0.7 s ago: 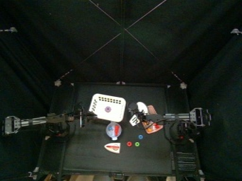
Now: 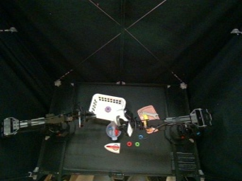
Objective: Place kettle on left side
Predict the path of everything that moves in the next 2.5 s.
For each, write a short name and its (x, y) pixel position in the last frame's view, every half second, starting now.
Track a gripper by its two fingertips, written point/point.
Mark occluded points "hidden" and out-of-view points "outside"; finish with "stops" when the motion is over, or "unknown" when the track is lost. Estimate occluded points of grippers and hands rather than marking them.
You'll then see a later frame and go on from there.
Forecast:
white toy kettle: (121, 118) (110, 124) (97, 133) (92, 138) (92, 139) (91, 142)
robot's right gripper: (117, 129)/(117, 126) (107, 138)/(107, 135) (94, 147)/(94, 144) (88, 151)/(88, 148) (87, 149)/(88, 146) (87, 146)/(88, 142)

